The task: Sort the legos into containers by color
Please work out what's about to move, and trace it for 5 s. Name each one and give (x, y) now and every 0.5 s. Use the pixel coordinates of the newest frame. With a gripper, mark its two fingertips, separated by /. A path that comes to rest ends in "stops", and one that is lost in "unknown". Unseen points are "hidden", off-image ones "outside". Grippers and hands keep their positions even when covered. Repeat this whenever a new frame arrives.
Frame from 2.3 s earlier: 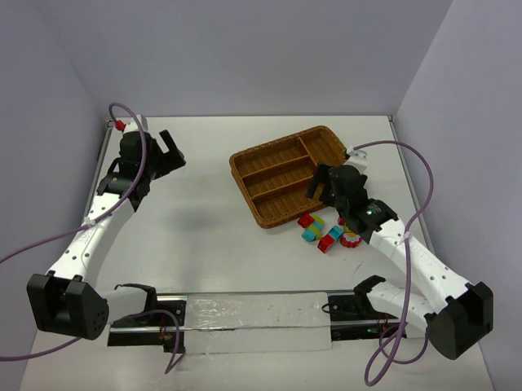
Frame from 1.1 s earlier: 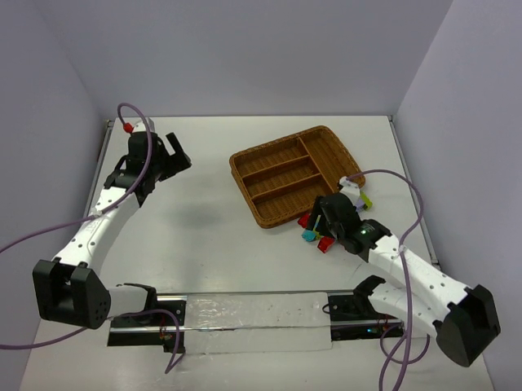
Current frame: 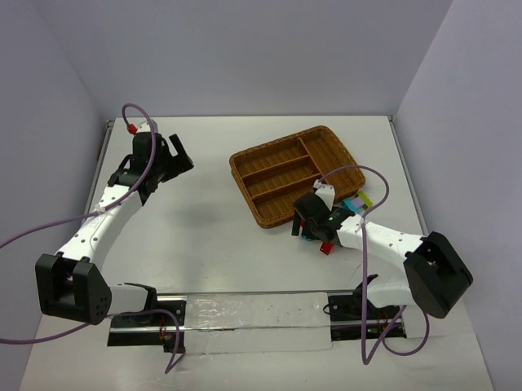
red rectangular lego brick: (306, 221) hidden hidden hidden hidden hidden (281, 204) (281, 203) stops
lime green curved lego brick: hidden hidden hidden (301, 236) (301, 235) (301, 235) (295, 222) (291, 215) stops
teal square lego brick: hidden hidden hidden (296, 238) (296, 237) (295, 236) (290, 224) (286, 216) stops
lime green curved lego brick: hidden hidden (289, 240) (289, 240) (289, 239) (289, 239) (283, 226) (279, 218) stops
teal square lego brick: (308, 235) (295, 236) (282, 238) (282, 238) (282, 237) (281, 236) (275, 222) (271, 214) stops
robot's left gripper: (166, 172)/(190, 161) (165, 173)/(190, 161) (165, 173)/(189, 162) (164, 175)/(188, 163) (164, 175)/(188, 163) (171, 176)/(194, 166) (243, 205)/(259, 199) (260, 206)/(271, 198) (264, 211)/(275, 203) (264, 212)/(274, 206) (267, 217)/(277, 211)
robot's right gripper: (299, 229)/(322, 232) (284, 235)/(304, 234) (282, 224)/(303, 221) (285, 225)/(296, 223) (287, 225)/(293, 223) (290, 222)/(294, 221) (286, 205)/(291, 205) (282, 201)/(287, 201) stops

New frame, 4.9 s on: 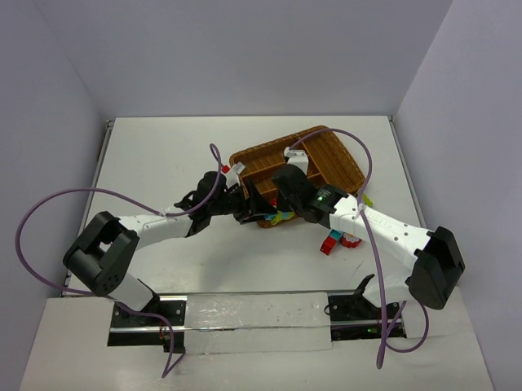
red rectangular lego brick: (277, 202) (275, 201) (279, 190) (300, 172) (289, 157) (271, 157) (268, 162) stops
lime green curved lego brick: (290, 213) (289, 213) (288, 211) (269, 189) (247, 174) (241, 172) (246, 175) (253, 177) (259, 175) stops
teal square lego brick: (285, 215) (283, 214) (282, 213) (265, 191) (243, 176) (237, 175) (242, 177) (249, 179) stops
lime green curved lego brick: (277, 218) (276, 217) (276, 216) (259, 194) (238, 180) (232, 179) (236, 181) (242, 183) stops
teal square lego brick: (270, 214) (269, 214) (268, 213) (253, 193) (233, 180) (227, 178) (231, 180) (236, 180) stops
robot's left gripper: (267, 216)/(276, 210) (271, 216)/(277, 212) (271, 215)/(276, 213) (258, 204)/(265, 203) (224, 178)/(230, 174) (226, 182)/(231, 179) (226, 182)/(231, 179) (238, 184)/(243, 182) (242, 181)/(244, 180) stops
robot's right gripper: (280, 199)/(284, 199) (277, 197)/(282, 197) (277, 192)/(282, 192) (309, 165)/(314, 166) (292, 152)/(297, 153) (268, 152)/(272, 153) (257, 148)/(280, 150) (265, 161)/(283, 157) (260, 179)/(270, 175) (257, 178)/(261, 174) (258, 177)/(259, 175)

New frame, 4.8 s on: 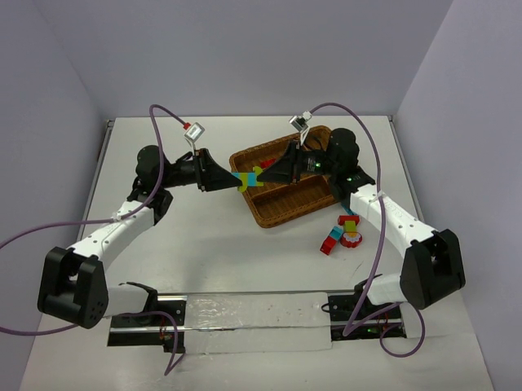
lime green curved lego brick: (259, 176) (259, 176) (260, 175) (269, 171) (289, 166) (297, 171) (298, 172) (298, 172) (298, 172) (298, 172) hidden
teal square lego brick: (252, 179) (252, 179) (251, 178) (245, 173) (240, 171) (240, 175) (243, 177) (244, 178) (245, 178) (245, 179) (258, 175)
lime green curved lego brick: (243, 182) (243, 182) (242, 181) (237, 176) (233, 175) (233, 178) stops
teal square lego brick: (236, 178) (236, 179) (235, 178) (231, 174) (227, 172) (227, 175) stops
robot's left gripper: (241, 180)/(242, 181) (241, 180)/(241, 181) (241, 179)/(241, 180) (233, 173)/(234, 173) (229, 173)/(231, 172) (229, 176)/(231, 176) stops
robot's right gripper: (258, 177)/(259, 175) (258, 177)/(259, 175) (258, 177)/(260, 175) (266, 166)/(270, 166) (290, 164)/(298, 166) (282, 164)/(302, 168) (264, 160)/(277, 156) (252, 180)/(255, 172) (242, 179)/(243, 176) (243, 178)/(243, 176) (259, 173)/(264, 172)

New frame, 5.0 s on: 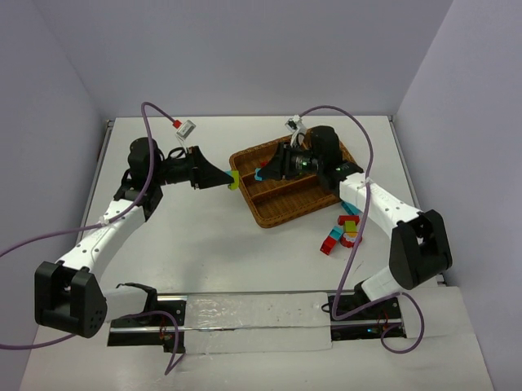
teal square lego brick: (259, 174) (285, 180) (285, 190) (294, 199) stops
lime green curved lego brick: (234, 180) (234, 178) (233, 176) (233, 176) (237, 177) (239, 179) (241, 182) stops
robot's left gripper: (231, 177)/(233, 178) (230, 175)/(233, 176) (230, 174)/(233, 174) (230, 174)/(233, 174) (234, 175)/(236, 175) (239, 180)/(240, 180) (241, 182)/(242, 183) (242, 182)/(242, 183) (243, 182)/(243, 183) (244, 181)/(244, 182) (246, 180)/(249, 184)
robot's right gripper: (259, 173)/(265, 172) (285, 179)/(294, 180) (282, 189)/(291, 188) (270, 197)/(288, 194) (261, 176)/(275, 170) (250, 182)/(255, 175) (244, 182)/(247, 177) stops

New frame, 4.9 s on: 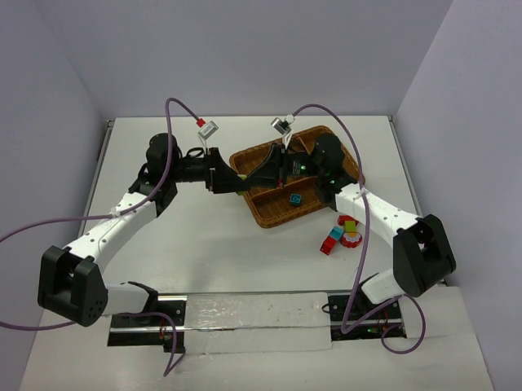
lime green curved lego brick: (244, 184) (245, 181) (248, 181) (256, 179) (274, 170) (285, 177) (286, 180) stops
teal square lego brick: hidden (237, 178) (236, 177) (236, 176) (240, 176) (249, 178) (268, 191) (278, 203) (280, 209) stops
robot's left gripper: (247, 182)/(250, 185) (236, 174)/(239, 177) (237, 177)/(238, 178) (227, 172)/(229, 172) (228, 171)/(231, 170) (245, 179)/(249, 178) (267, 188)/(273, 186) (262, 200)/(282, 197) (262, 179)/(282, 177) stops
robot's right gripper: (243, 181)/(243, 179) (246, 178)/(247, 176) (247, 178)/(247, 176) (261, 174)/(262, 172) (283, 157)/(287, 158) (272, 165)/(290, 169) (292, 161)/(315, 166) (332, 185)/(353, 194) (338, 216)/(360, 229) (330, 227)/(345, 235) (328, 226)/(337, 230)

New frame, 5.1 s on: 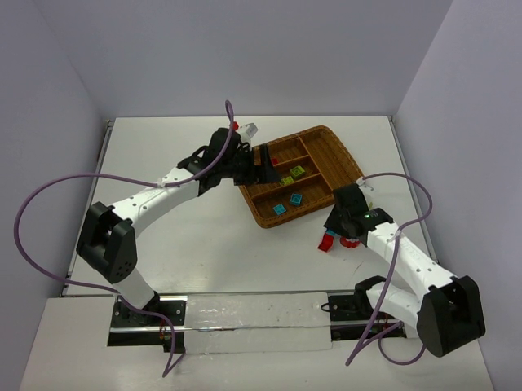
teal oval lego with flower print: (332, 231) (310, 201) (293, 178) (284, 173) (280, 174) (279, 175) (280, 174) (281, 174) (283, 174) (294, 172) (331, 164)
red square lego brick: (328, 239) (311, 212) (293, 191) (284, 187) (280, 187) (279, 188) (280, 188) (281, 187) (283, 187) (291, 184) (327, 175)
red wide sloped lego brick: (324, 246) (310, 218) (294, 199) (284, 194) (280, 195) (278, 195) (279, 195) (280, 196) (279, 196) (277, 192) (275, 168)
robot's left gripper: (259, 181)/(280, 179) (258, 192)/(277, 191) (258, 203)/(266, 203) (266, 195)/(263, 195) (272, 191)/(269, 188) (280, 192)/(278, 189) (280, 190)/(279, 189) (281, 192)/(280, 190) (281, 191)/(280, 190) (277, 188)/(277, 188) (275, 169)/(279, 168)
robot's right gripper: (328, 225)/(337, 229) (313, 197)/(321, 201) (300, 176)/(306, 177) (292, 170)/(296, 172) (288, 171)/(291, 172) (287, 171)/(290, 173) (288, 171)/(290, 172) (288, 172)/(291, 173) (290, 170)/(292, 173) (300, 169)/(302, 174) (342, 157)/(349, 162)

